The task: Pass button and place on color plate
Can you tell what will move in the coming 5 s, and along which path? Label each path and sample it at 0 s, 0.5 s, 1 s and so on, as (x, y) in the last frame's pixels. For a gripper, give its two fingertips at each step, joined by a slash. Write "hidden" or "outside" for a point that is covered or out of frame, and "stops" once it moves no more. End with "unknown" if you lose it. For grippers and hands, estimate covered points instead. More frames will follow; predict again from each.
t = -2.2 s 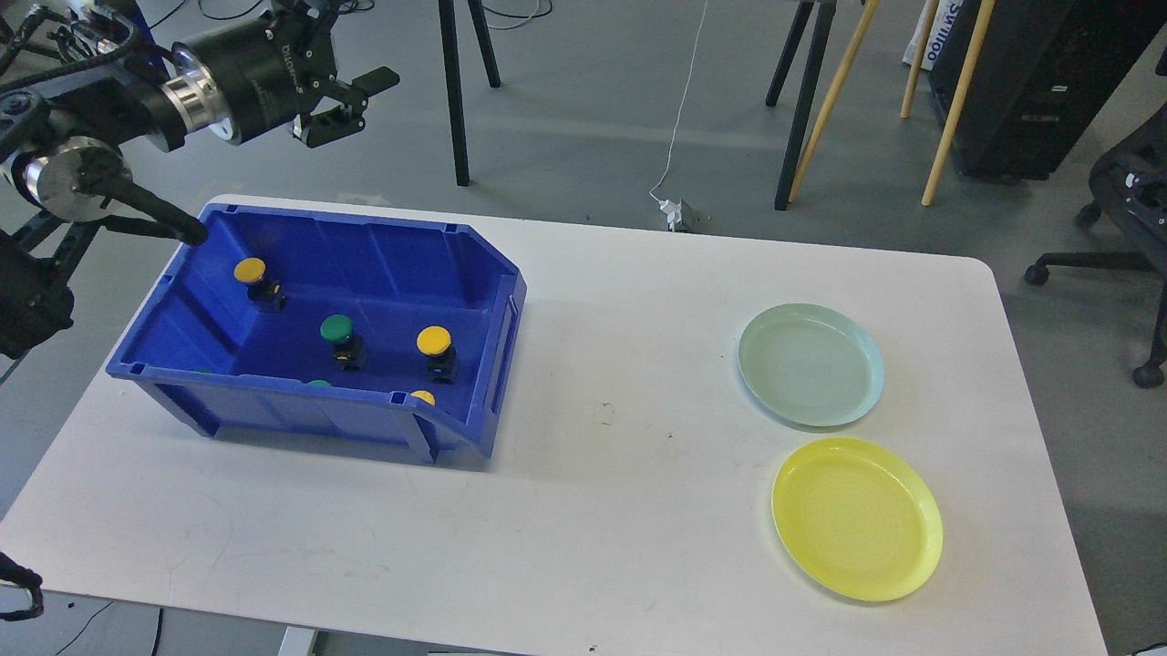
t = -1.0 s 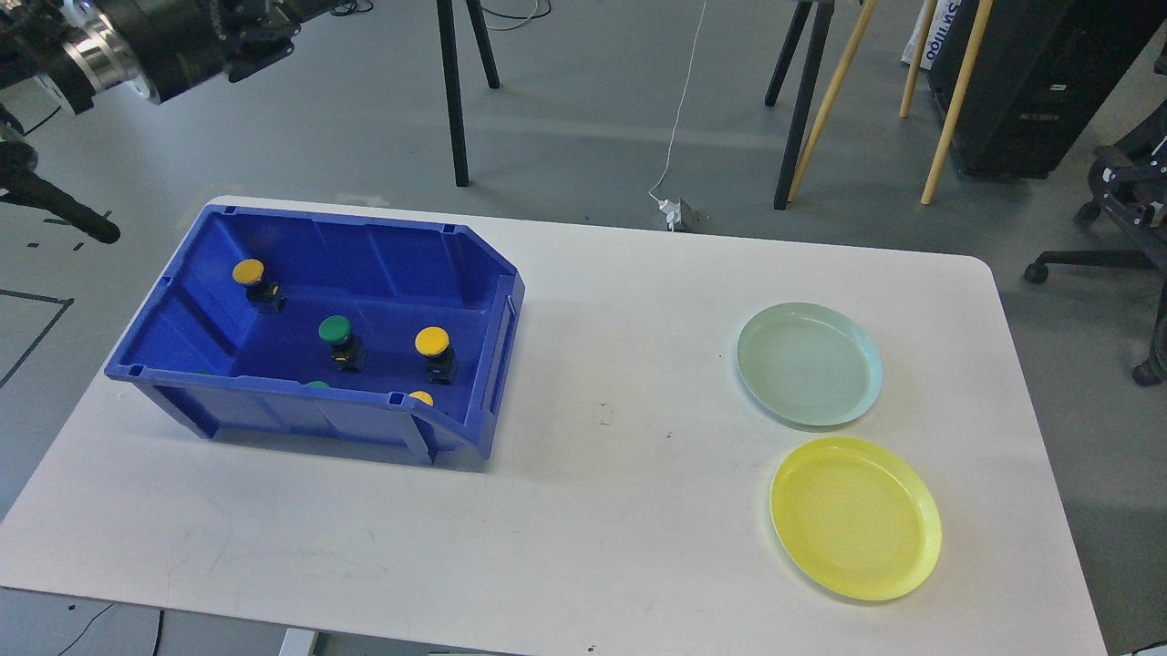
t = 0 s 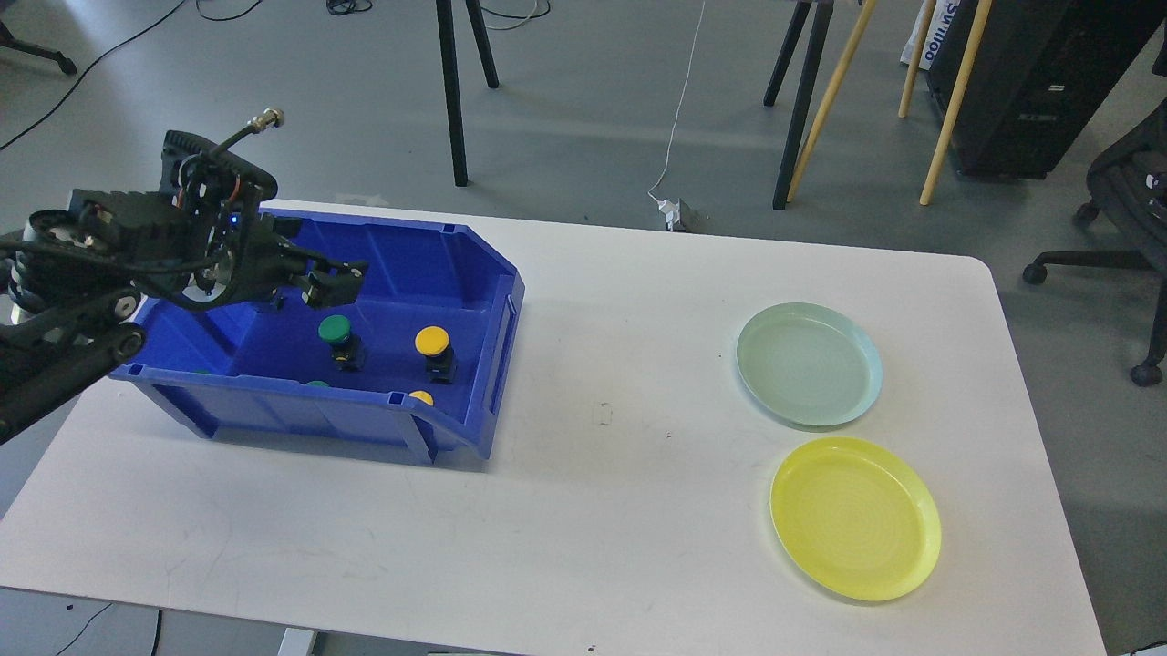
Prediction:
green push button: (341, 343) (341, 343) (341, 343) (341, 343) (345, 342) (333, 304) (364, 189) (523, 35) (643, 8) (676, 2) (706, 0)
robot's left gripper: (348, 272)/(285, 234) (358, 337)/(298, 311) (346, 341)/(286, 321) (364, 344)/(307, 328) (352, 343)/(323, 336) (347, 325)/(327, 320) (320, 199)/(299, 201) (533, 12)/(524, 35) (626, 2)/(616, 29) outside outside/(679, 5)
robot's right gripper: outside/(1145, 151) outside/(1141, 162) outside/(1141, 168) outside/(1142, 169) outside/(1140, 169) outside/(1140, 171) (1156, 71)/(1118, 153) outside/(1005, 83) outside/(767, 31) outside/(743, 57) outside/(734, 40)

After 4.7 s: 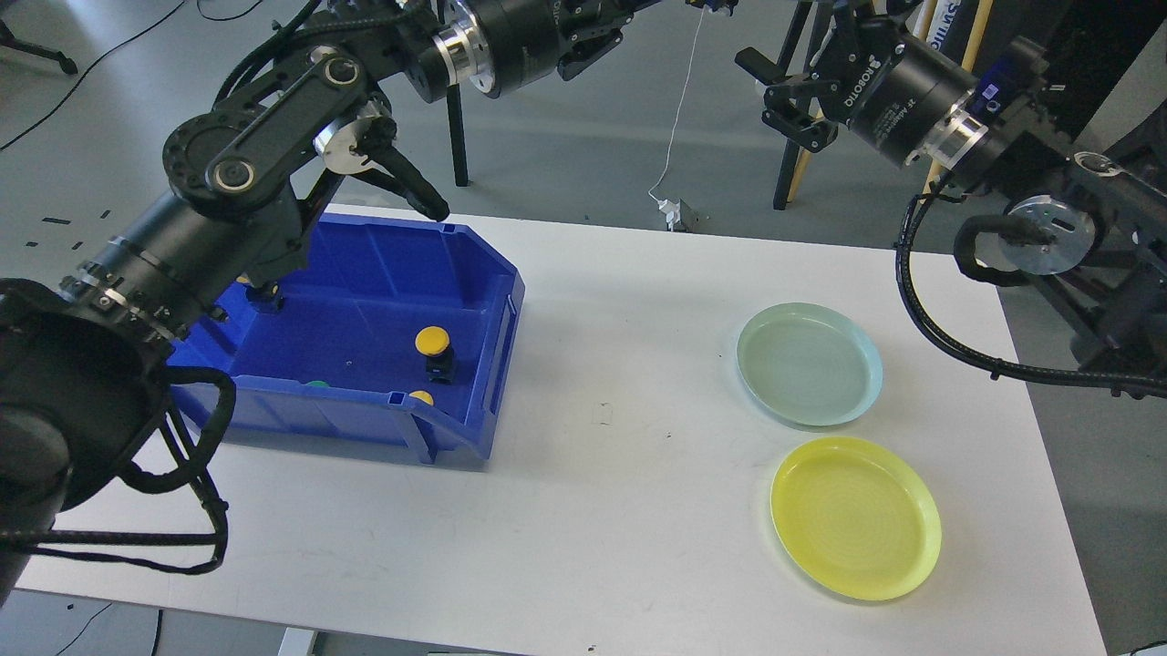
green push button: (693, 0) (718, 0) (728, 1) (731, 2) (740, 1) (764, 0) (852, 198) (831, 320) (829, 336) (836, 334) (822, 338)
robot's left gripper: outside/(665, 0) outside/(680, 4) outside/(691, 6) outside/(698, 4) outside/(687, 26) outside/(661, 50) outside outside outside outside outside
robot's right gripper: outside/(743, 49) outside/(729, 28) outside outside outside outside (865, 153)/(859, 177) (838, 316)/(839, 348) (846, 303)/(848, 356) (850, 299)/(852, 361) (846, 303)/(845, 310)

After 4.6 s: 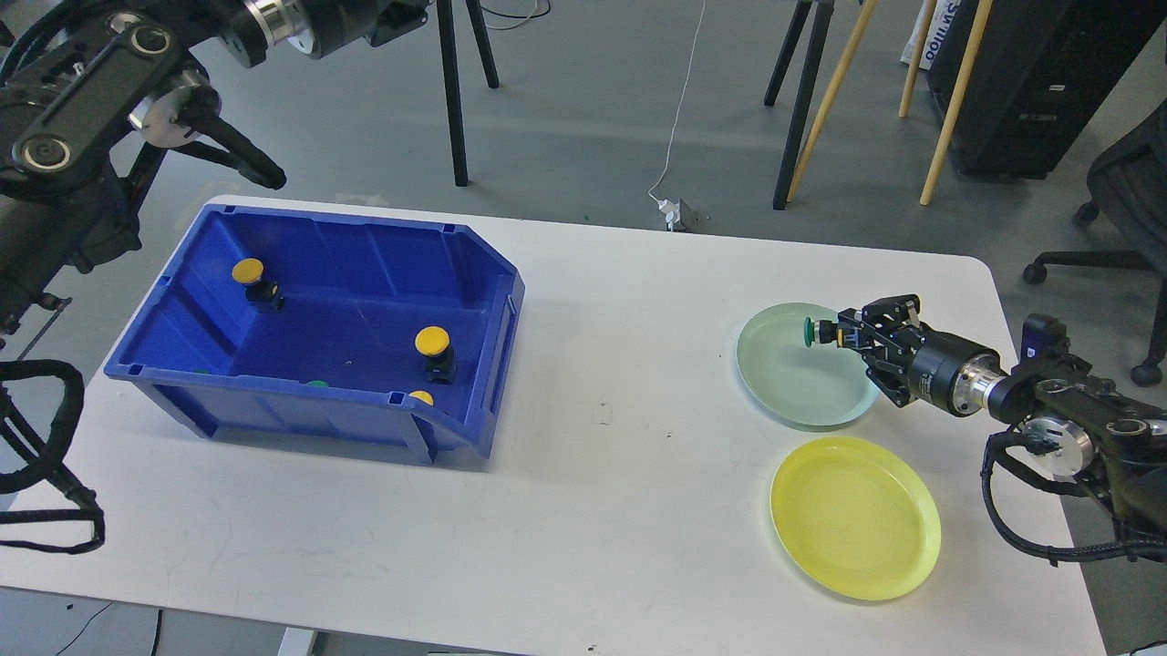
green push button: (837, 333) (817, 339) (798, 344) (777, 341) stops
yellow push button: (436, 354) (436, 354) (436, 354) (436, 354) (436, 354) (436, 354) (436, 354) (436, 353) (417, 328) (373, 244) (445, 119)
robot's left gripper: outside outside outside outside/(451, 13) (396, 202)/(333, 201) (415, 355)/(357, 330) (448, 361)/(392, 338) (440, 357)/(396, 340) (430, 348)/(412, 342) (352, 251)/(332, 246) (405, 15)/(393, 31)
robot's right gripper: (851, 298)/(854, 359) (846, 312)/(846, 312) (850, 294)/(853, 356) (911, 260)/(905, 324) (1132, 195)/(1114, 269) outside/(1163, 276) outside/(1154, 288) outside/(1157, 288) outside/(1153, 290) (1155, 199)/(1137, 273) (1056, 97)/(1018, 173)

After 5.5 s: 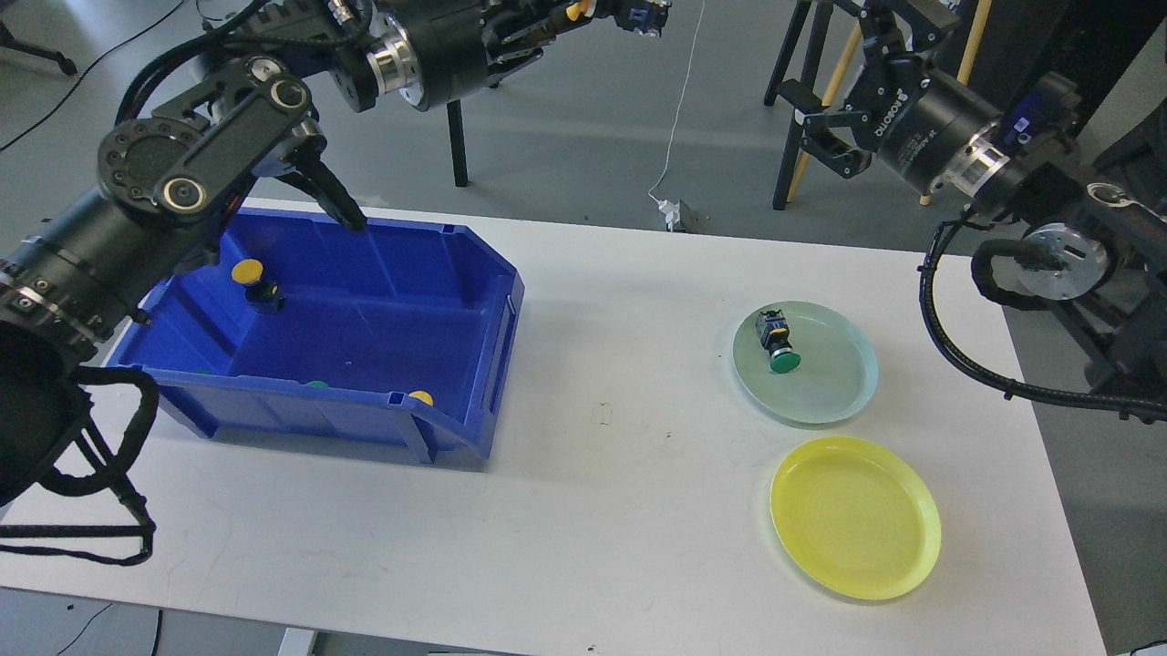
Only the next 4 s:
yellow push button: (618, 13) (650, 22) (673, 29) (685, 36) (686, 36) (759, 38) (899, 335) (901, 483) (862, 482)
robot's left gripper: (602, 4)/(589, 25) (639, 21)/(626, 42) (653, 26)/(639, 46) (669, 29)/(655, 50) (671, 17)/(625, 77) (611, 11)/(566, 70) outside outside outside
robot's right gripper: outside/(779, 80) outside/(713, 77) outside/(695, 53) (690, 2)/(682, 27) (688, 9)/(682, 27) (757, 13)/(751, 32) (897, 283)/(897, 300) (910, 448)/(922, 500) (916, 394)/(926, 465)

